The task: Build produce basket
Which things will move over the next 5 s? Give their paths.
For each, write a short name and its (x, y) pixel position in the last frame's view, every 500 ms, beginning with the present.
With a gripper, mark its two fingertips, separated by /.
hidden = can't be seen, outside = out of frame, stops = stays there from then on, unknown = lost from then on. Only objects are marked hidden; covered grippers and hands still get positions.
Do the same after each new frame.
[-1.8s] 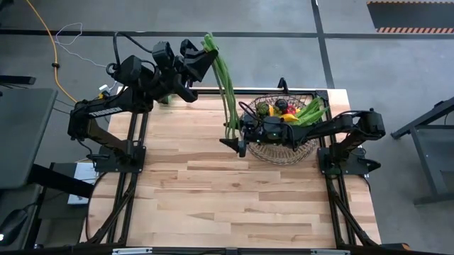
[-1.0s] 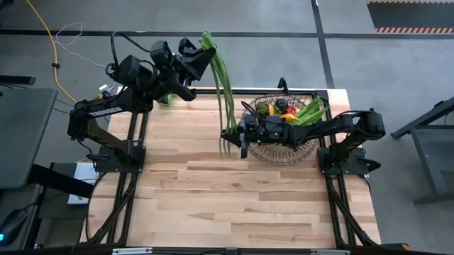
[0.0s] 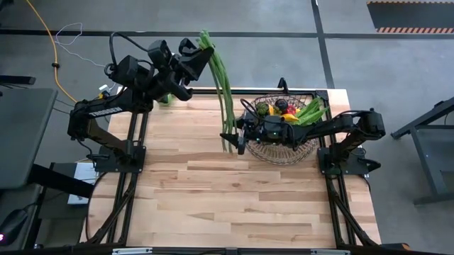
bundle of long green beans: (223, 87) (226, 88) (229, 89) (236, 92) (257, 87) (281, 90) (280, 100) (279, 110) (277, 115) stops
robot's left gripper: (213, 47)/(213, 48) (223, 51)/(222, 52) (222, 49)/(222, 50) (223, 55)/(223, 56) (242, 64)/(242, 65) (270, 68)/(270, 68) (285, 93)/(286, 94) (285, 97)/(286, 97) (279, 93)/(279, 93) (281, 88)/(282, 88) (277, 90)/(278, 90)
robot's right gripper: (220, 134)/(224, 123) (220, 133)/(223, 125) (221, 133)/(222, 129) (230, 126)/(230, 126) (264, 113)/(264, 113) (298, 109)/(298, 109) (309, 100)/(309, 100) (302, 107)/(302, 107) (301, 117)/(301, 117) (300, 122)/(300, 122) (300, 122)/(300, 122)

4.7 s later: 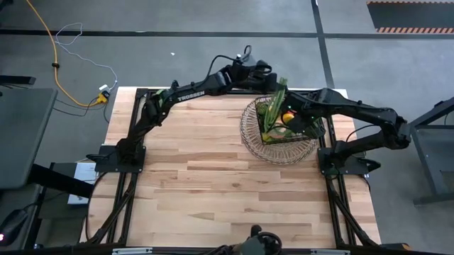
bundle of long green beans: (277, 115) (278, 120) (279, 124) (281, 124) (282, 124) (282, 124) stops
robot's left gripper: (284, 88)/(285, 88) (271, 94)/(272, 95) (275, 110)/(276, 111) (274, 109)/(275, 110) (273, 109)/(274, 109) (273, 107)/(274, 107) (273, 107)/(275, 108) (273, 108)/(275, 108) (272, 106)/(275, 107) (270, 101)/(277, 103) (275, 89)/(282, 91)
robot's right gripper: (299, 122)/(299, 122) (299, 122)/(299, 122) (297, 121)/(297, 121) (302, 123)/(302, 123) (295, 125)/(295, 124) (296, 127)/(291, 124) (297, 128)/(289, 120) (293, 125)/(288, 115) (295, 122)/(295, 110) (295, 120)/(294, 108) (301, 115)/(301, 104)

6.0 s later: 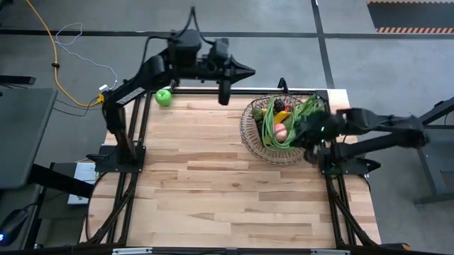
robot's left gripper: (255, 73)/(255, 73) (234, 70)/(234, 70) (213, 89)/(213, 89) (210, 88)/(210, 88) stops
robot's right gripper: (290, 145)/(290, 144) (287, 173)/(287, 173) (282, 160)/(282, 160) (282, 149)/(282, 149) (287, 142)/(287, 142) (293, 131)/(293, 131) (305, 128)/(305, 128) (314, 116)/(314, 116) (330, 101)/(330, 101) (330, 110)/(330, 110) (321, 105)/(321, 105)

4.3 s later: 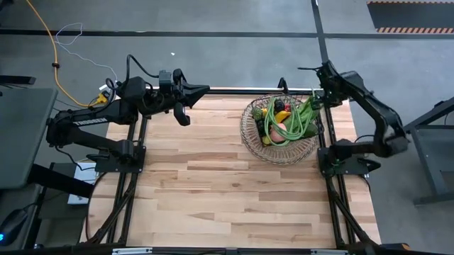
robot's left gripper: (210, 88)/(210, 88) (210, 87)/(210, 87) (198, 86)/(198, 86) (184, 93)/(184, 93) (191, 104)/(191, 104) (192, 108)/(192, 108) (191, 97)/(193, 101) (163, 88)/(178, 97) (156, 91)/(171, 97) (157, 89)/(169, 88) (159, 95)/(167, 90)
robot's right gripper: (329, 106)/(329, 106) (322, 108)/(322, 108) (322, 99)/(322, 99) (310, 80)/(310, 80) (279, 108)/(279, 108) (260, 123)/(260, 123) (260, 121)/(260, 121) (259, 124)/(259, 124) (259, 124)/(259, 124) (260, 127)/(260, 127) (261, 130)/(261, 130)

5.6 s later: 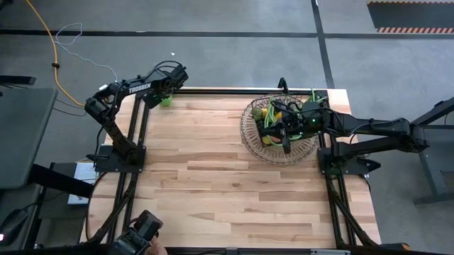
green apple: (164, 98) (164, 98) (164, 98) (164, 98) (164, 98) (164, 94) (183, 97) (214, 103) (245, 109) (238, 104) (230, 99)
robot's left gripper: (158, 97)/(164, 92) (159, 94)/(163, 91) (158, 95)/(162, 92) (158, 95)/(162, 92) (159, 96)/(162, 93) (161, 94)/(161, 94) (165, 80)/(165, 80) (179, 77)/(179, 77) (210, 109)/(210, 109) (220, 114)/(220, 114) (215, 98)/(218, 106)

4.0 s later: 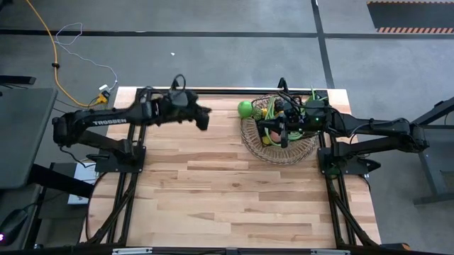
green apple: (245, 109) (238, 104) (230, 99) (220, 96) (213, 98) (213, 98) (213, 99) (214, 100) (218, 93) (222, 84) (214, 107)
robot's left gripper: (210, 109)/(210, 109) (220, 114)/(220, 114) (215, 98)/(218, 106) (220, 84)/(226, 96) (212, 86)/(219, 95) (208, 87)/(217, 95) (211, 94)/(220, 100) (211, 95)/(219, 100) (213, 91)/(221, 96) (219, 76)/(224, 81) (208, 92)/(211, 100)

